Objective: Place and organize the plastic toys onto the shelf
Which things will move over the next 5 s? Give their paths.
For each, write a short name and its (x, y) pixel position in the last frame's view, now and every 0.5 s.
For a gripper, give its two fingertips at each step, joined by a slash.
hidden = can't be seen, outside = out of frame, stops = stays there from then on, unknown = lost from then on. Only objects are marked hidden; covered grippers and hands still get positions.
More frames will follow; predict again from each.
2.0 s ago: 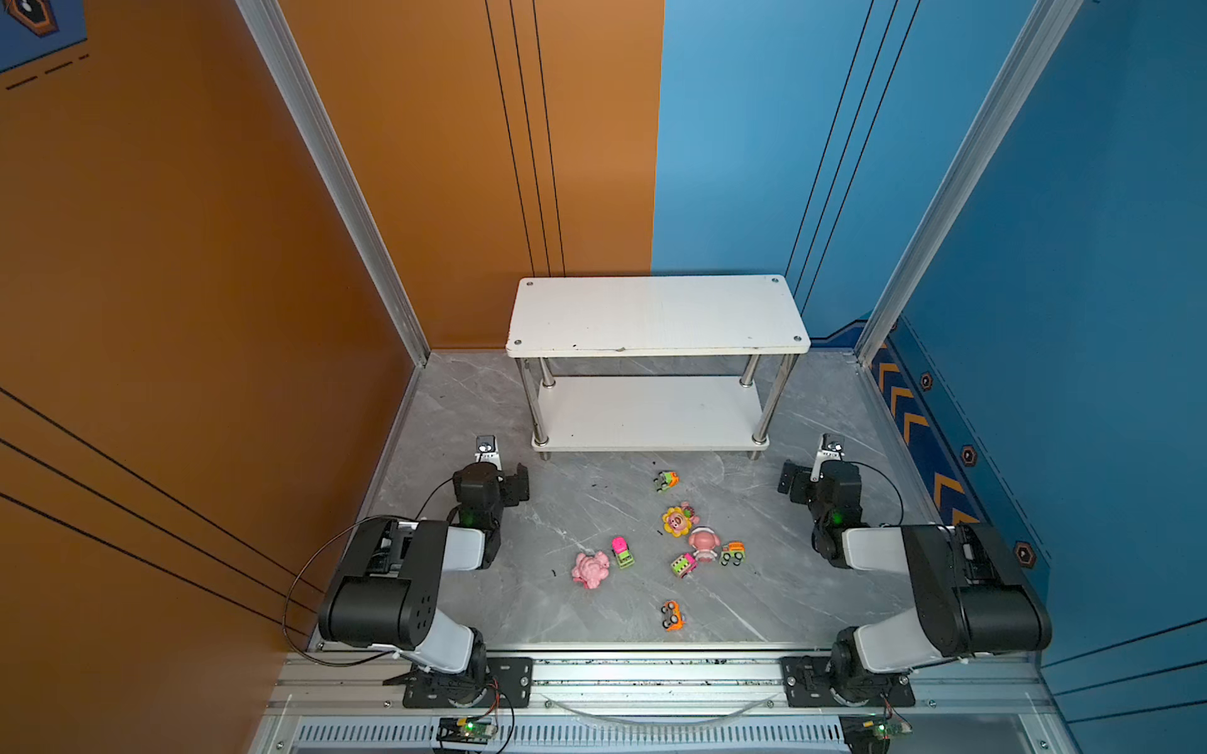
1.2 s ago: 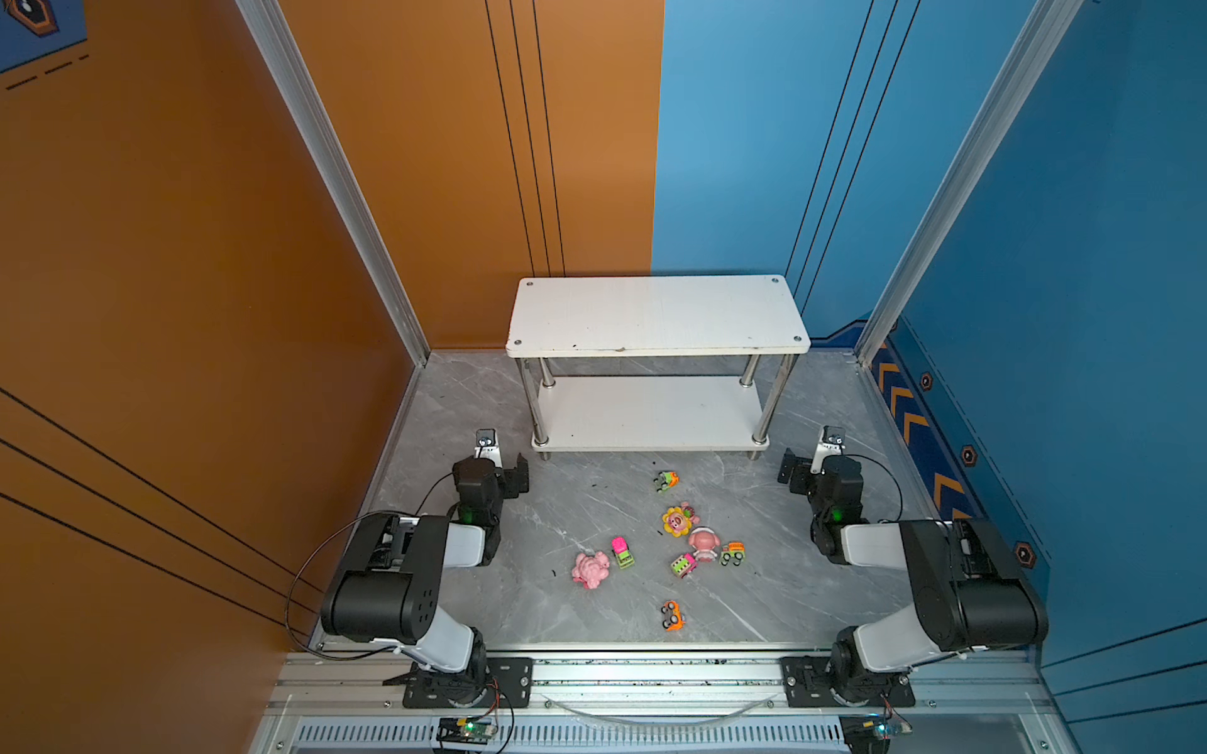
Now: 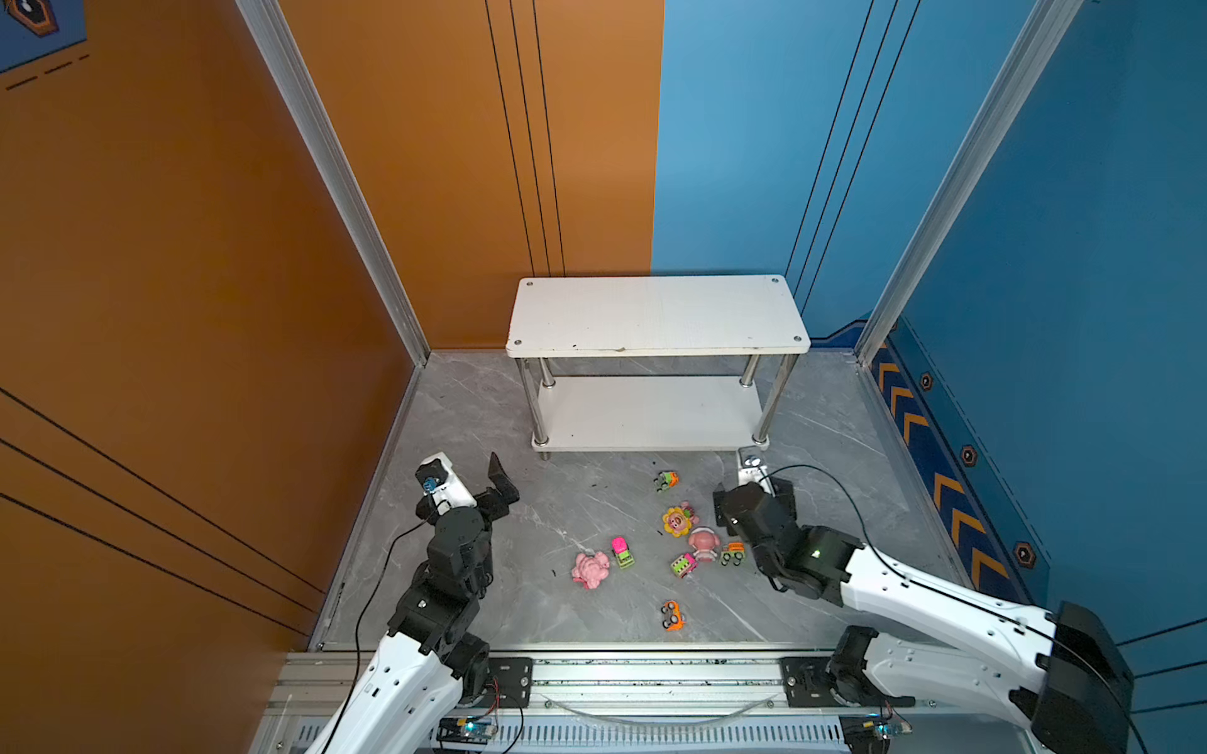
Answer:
yellow flower-hood toy figure: (679, 520) (679, 520) (679, 520) (679, 520) (680, 516) (684, 508) (681, 498) (681, 496) (686, 497) stops
robot's left gripper: (445, 476)/(495, 456) (490, 502)/(542, 497) (495, 499)/(544, 499) (566, 497)/(599, 508) (608, 496)/(639, 511) (625, 495)/(655, 511) (642, 500)/(674, 517) (664, 495)/(696, 513) (676, 498)/(704, 511) (685, 496)/(704, 507) (686, 504)/(699, 513)
robot's right gripper: (722, 485)/(768, 479) (613, 560)/(633, 538) (660, 538)/(667, 533) (696, 516)/(697, 516) (684, 510)/(685, 510) (698, 501)/(699, 501) (711, 520)/(712, 520) (719, 510)/(720, 510) (719, 509)/(728, 509) (718, 510)/(728, 510) (710, 496)/(734, 504)

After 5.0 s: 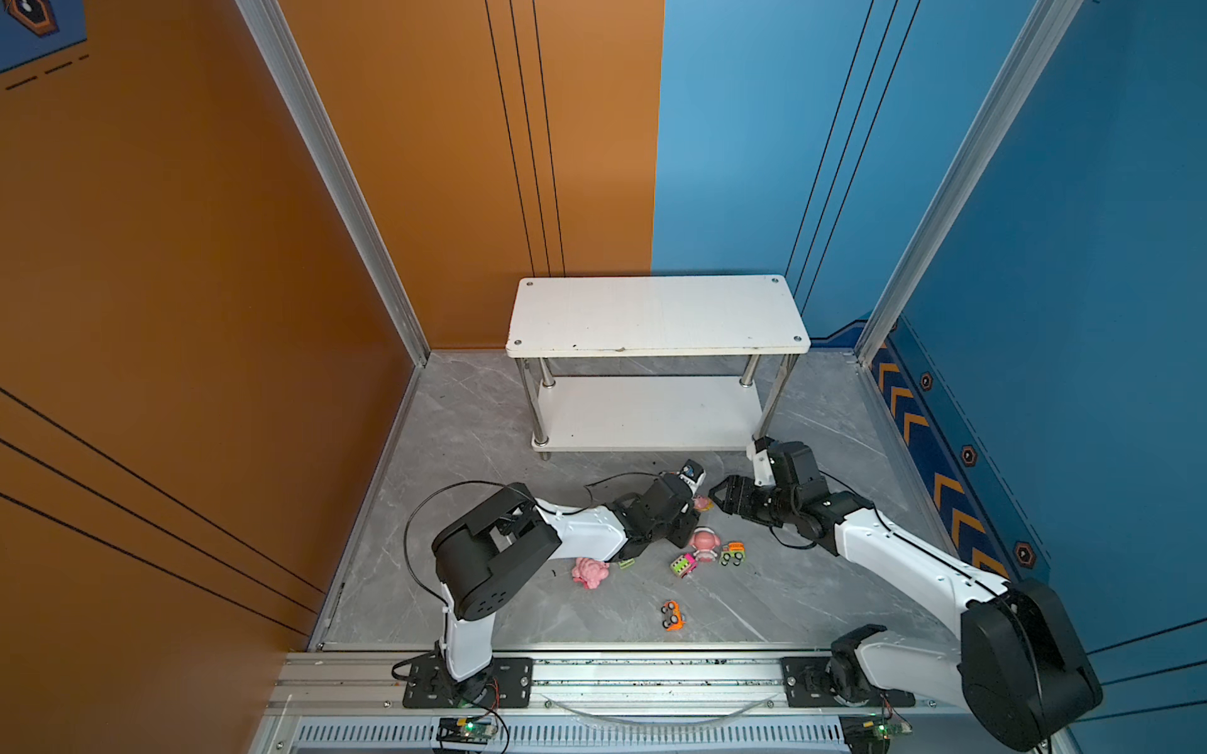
yellow flower-hood toy figure: (694, 501) (696, 499) (698, 496) (681, 486) (644, 469) (606, 454) (577, 444) (577, 432) stops
robot's left gripper: (685, 505)/(698, 514) (689, 500)/(703, 512) (683, 499)/(697, 511) (683, 498)/(700, 512) (649, 476)/(687, 498) (538, 473)/(578, 477) (494, 490)/(532, 484) (495, 494)/(533, 487) (498, 494)/(536, 486) stops
robot's right gripper: (710, 494)/(734, 502) (697, 492)/(719, 504) (688, 494)/(702, 502) (687, 491)/(695, 496) (675, 478)/(685, 477) (589, 455)/(596, 444) (564, 445)/(567, 432) (571, 440)/(573, 428) (571, 432)/(573, 419) stops

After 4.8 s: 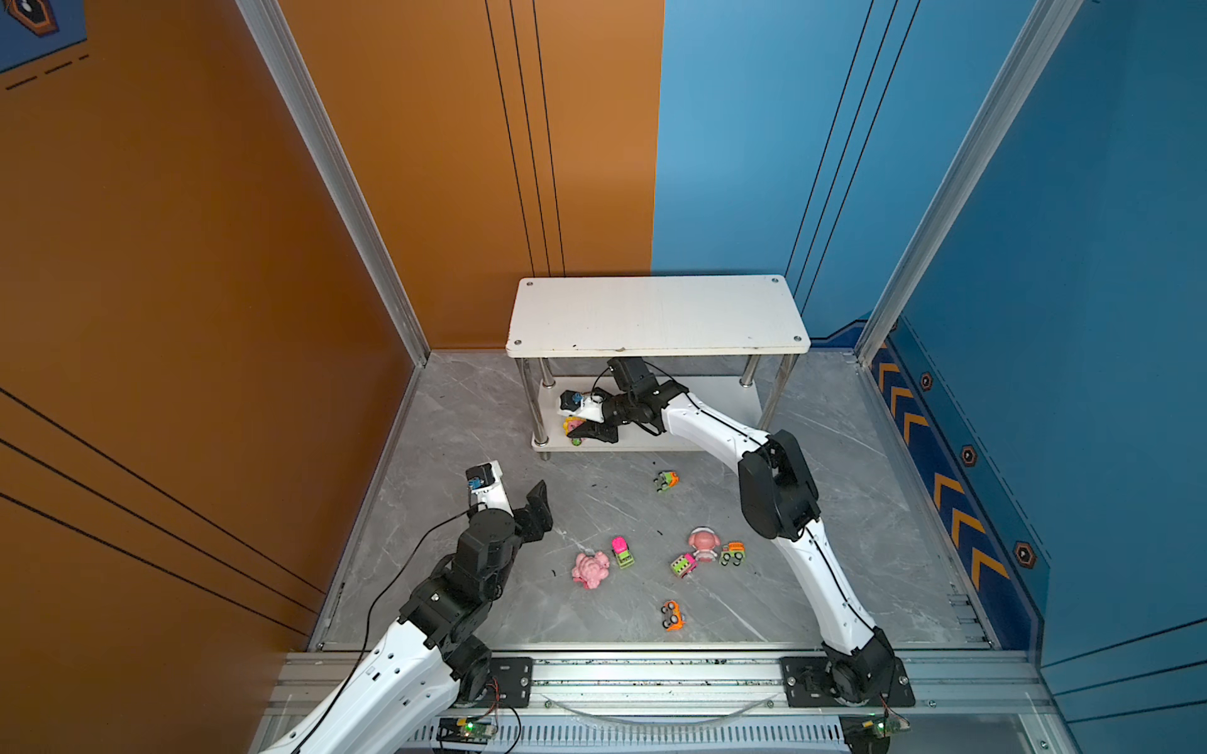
robot's left gripper: (505, 492)/(544, 484) (508, 491)/(546, 484) (509, 491)/(547, 484) (506, 491)/(544, 483) (508, 505)/(543, 498) (516, 528)/(538, 524) (528, 538)/(561, 536) (544, 540)/(571, 541) (550, 536)/(579, 537) (543, 536)/(583, 541) (512, 532)/(551, 528)
robot's right gripper: (570, 433)/(569, 420) (570, 439)/(569, 416) (569, 430)/(572, 405) (569, 431)/(575, 407) (585, 439)/(595, 413) (588, 515)/(589, 513) (628, 551)/(629, 550) (617, 599)/(618, 598) (583, 573)/(584, 572) (585, 536)/(586, 535) (585, 591)/(595, 556)

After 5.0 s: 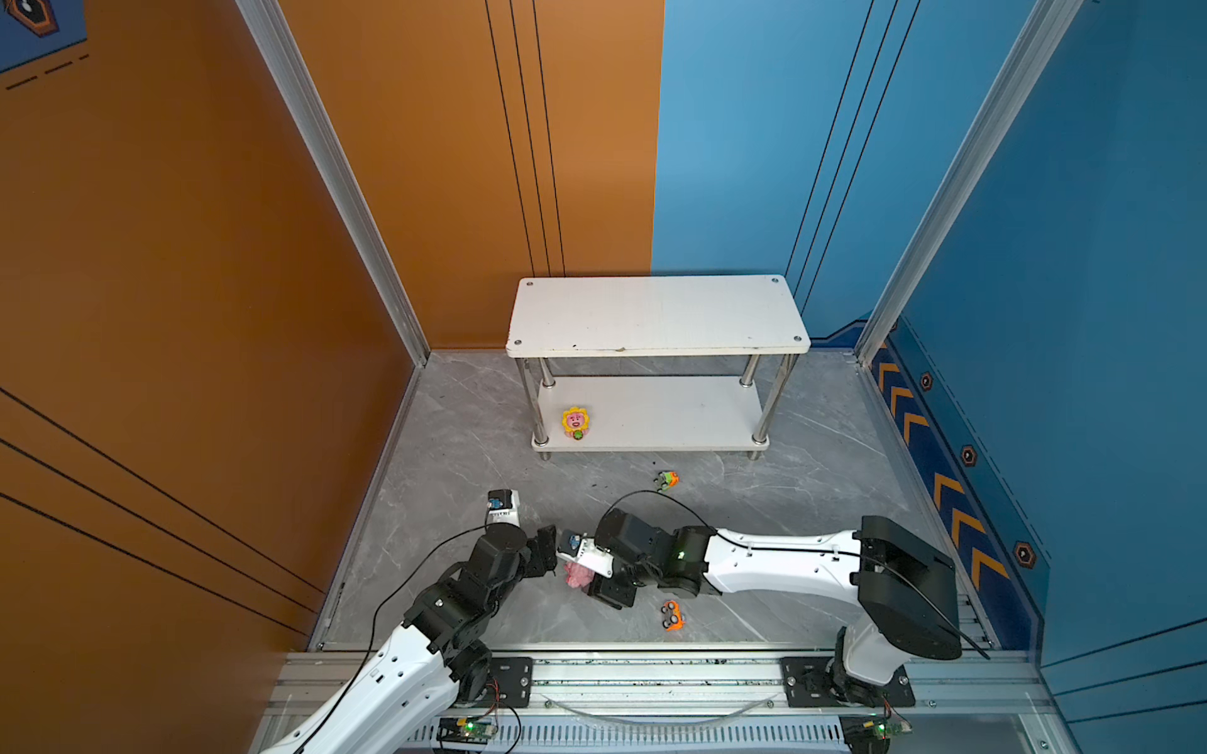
pink bear toy: (581, 571) (581, 569) (584, 558) (596, 523) (602, 491) (603, 468) (603, 463) (603, 461) (600, 464) (604, 469) (612, 477)
robot's left gripper: (515, 534)/(554, 530) (488, 532)/(527, 519) (495, 534)/(534, 521) (513, 527)/(553, 518) (542, 514)/(574, 513) (594, 495)/(615, 507) (608, 480)/(624, 493) (609, 473)/(622, 485) (608, 477)/(618, 485) (608, 481)/(620, 490) (615, 492)/(628, 503)
robot's right gripper: (585, 589)/(595, 555) (574, 586)/(583, 553) (574, 563)/(585, 539) (587, 534)/(599, 521) (593, 479)/(599, 471) (597, 468)/(598, 463) (602, 461)/(597, 456) (601, 462)/(596, 458) (600, 466)/(595, 462) (594, 477)/(598, 468) (601, 494)/(614, 480)

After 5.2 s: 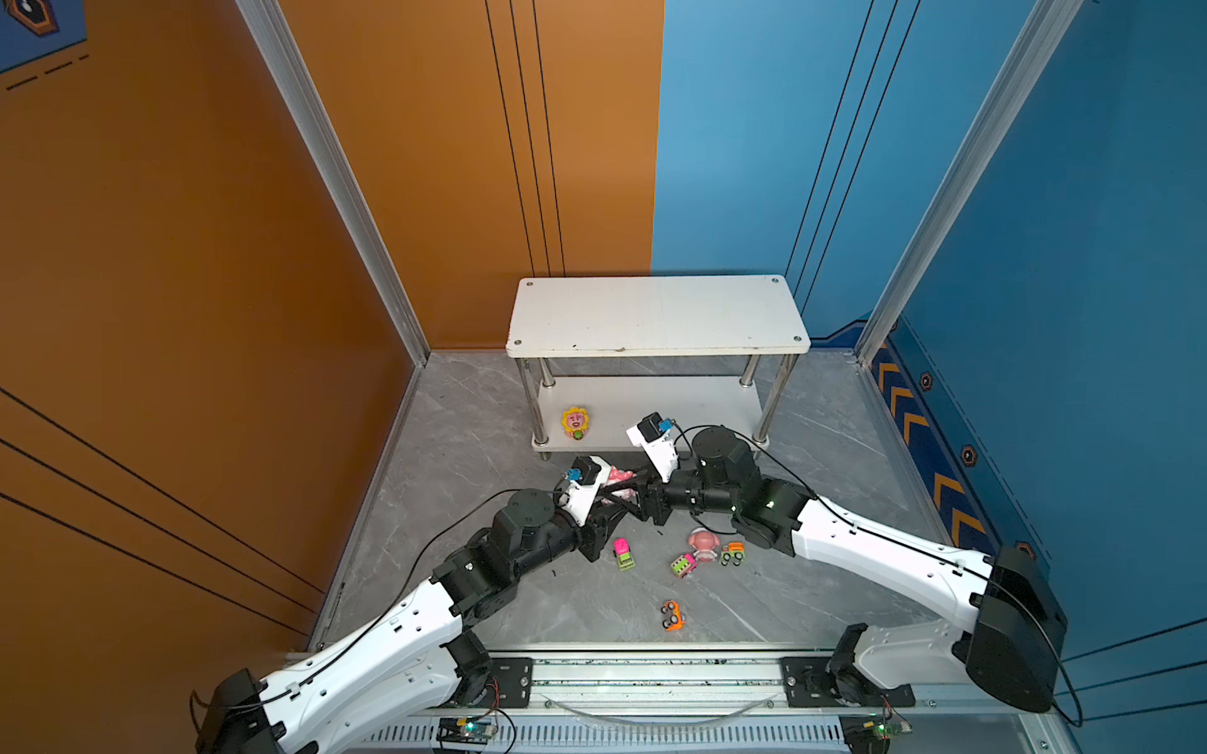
pink bear toy: (615, 481) (618, 479) (627, 465) (638, 433) stops
robot's left gripper: (616, 492)/(629, 503) (595, 478)/(634, 508) (530, 477)/(574, 490) (531, 484)/(574, 491) (535, 481)/(577, 488) stops
robot's right gripper: (603, 493)/(614, 480) (606, 489)/(615, 474) (616, 481)/(625, 465) (630, 440)/(640, 425) (632, 434)/(640, 419) (631, 435)/(638, 420) (630, 434)/(637, 418) (632, 436)/(641, 417) (630, 438)/(643, 415) (630, 439)/(645, 414) (629, 433)/(645, 405)

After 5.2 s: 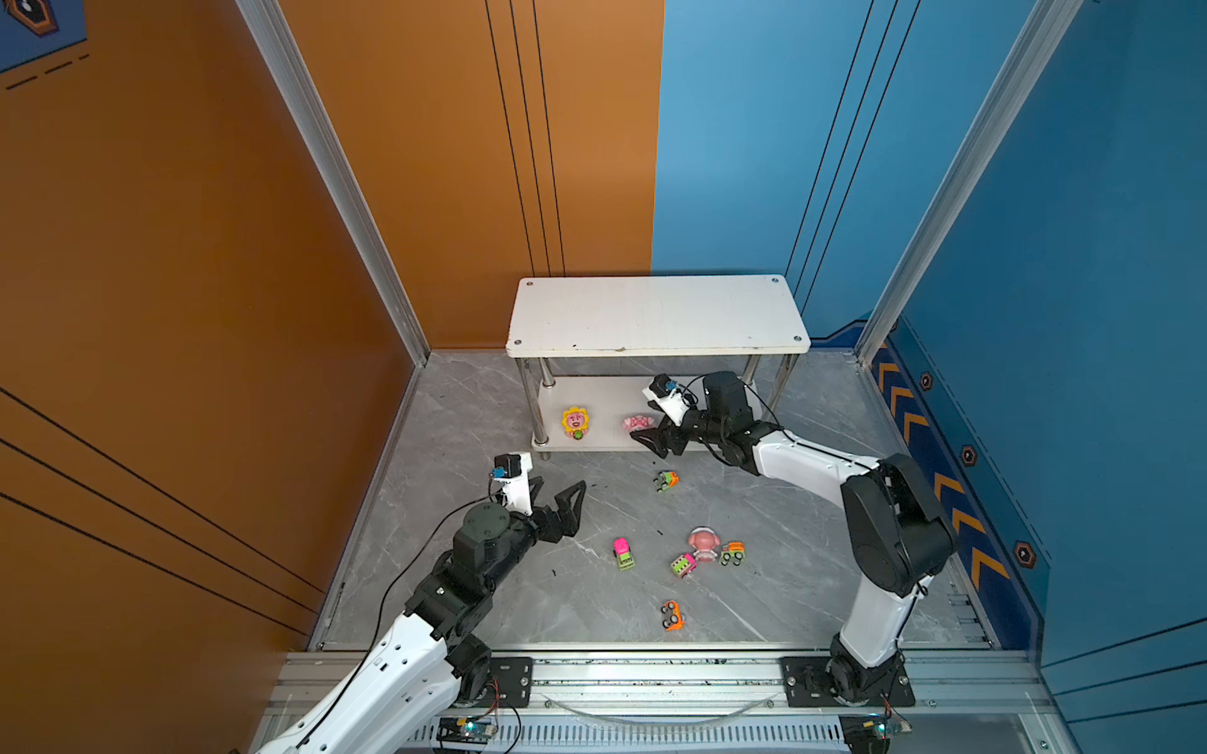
robot's left gripper: (542, 479)/(583, 484) (559, 486)/(595, 494) (603, 510)/(632, 522) (635, 520)/(664, 536) (642, 517)/(671, 535) (661, 522)/(681, 536) (669, 523)/(692, 539) (667, 529)/(698, 550) (688, 535)/(717, 556) stops
robot's right gripper: (632, 435)/(649, 406) (641, 490)/(661, 467) (708, 513)/(720, 510) (715, 549)/(716, 549) (671, 549)/(672, 549) (721, 527)/(724, 527) (707, 551)/(708, 551) (714, 533)/(715, 533) (722, 530)/(723, 530) stops

